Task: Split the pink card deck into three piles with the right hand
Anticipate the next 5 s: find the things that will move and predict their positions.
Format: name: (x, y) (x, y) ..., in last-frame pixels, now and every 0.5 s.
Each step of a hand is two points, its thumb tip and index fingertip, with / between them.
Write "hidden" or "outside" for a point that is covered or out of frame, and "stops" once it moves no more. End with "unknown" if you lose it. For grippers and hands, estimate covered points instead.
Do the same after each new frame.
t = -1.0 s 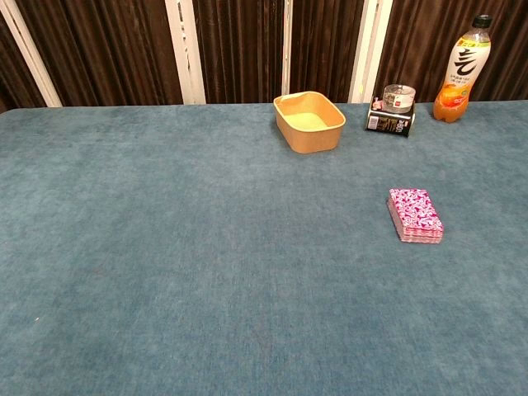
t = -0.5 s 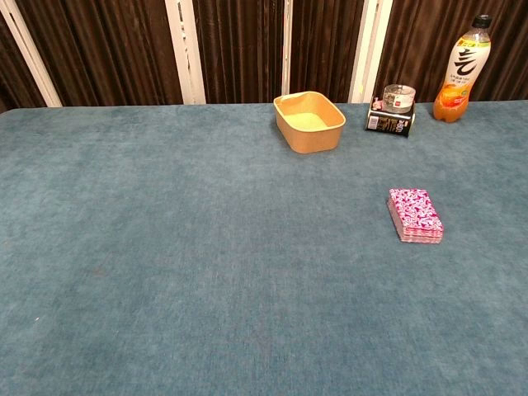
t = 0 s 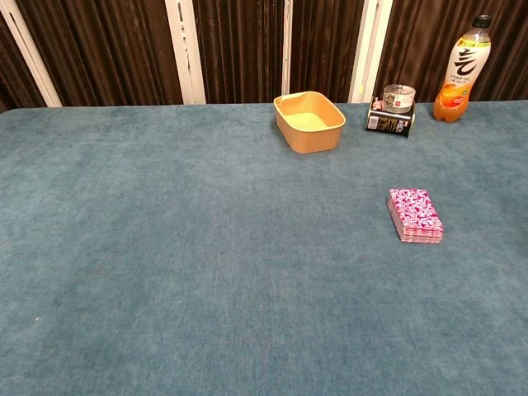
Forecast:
pink card packet: (416, 210) (416, 210) (416, 210) (416, 210) (416, 210) (415, 211) (416, 213) (447, 202) (479, 203) (477, 214) (475, 215)
pink card packet: (415, 215) (415, 215) (415, 215) (415, 215) (415, 215) (415, 215) (415, 216) (445, 206) (477, 207) (475, 217) (474, 219)
right robot hand: outside (526, 207)/(476, 133) (438, 229)/(395, 167) (427, 237)/(388, 178) (431, 241)/(395, 183) (427, 243)/(393, 186) (423, 236)/(398, 191) (455, 227)/(427, 181) (485, 228)/(459, 182) (483, 238)/(456, 193) (482, 238)/(455, 194)

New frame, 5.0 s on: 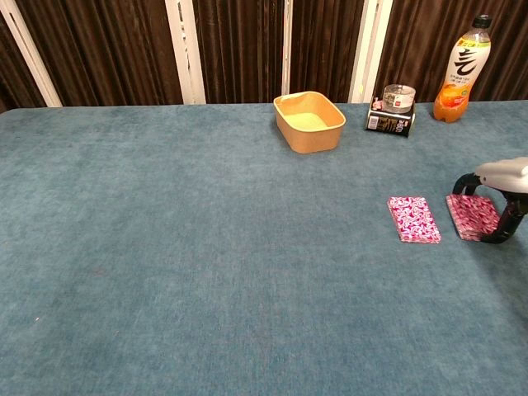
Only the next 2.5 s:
pink card packet: (475, 215) (464, 205) (413, 190) (354, 213) (354, 222) (354, 222)
right robot hand: (482, 238)/(455, 194) (469, 227)/(449, 183) (422, 213)/(398, 167) (364, 236)/(339, 185) (389, 238)/(353, 173) (462, 211)/(417, 138)

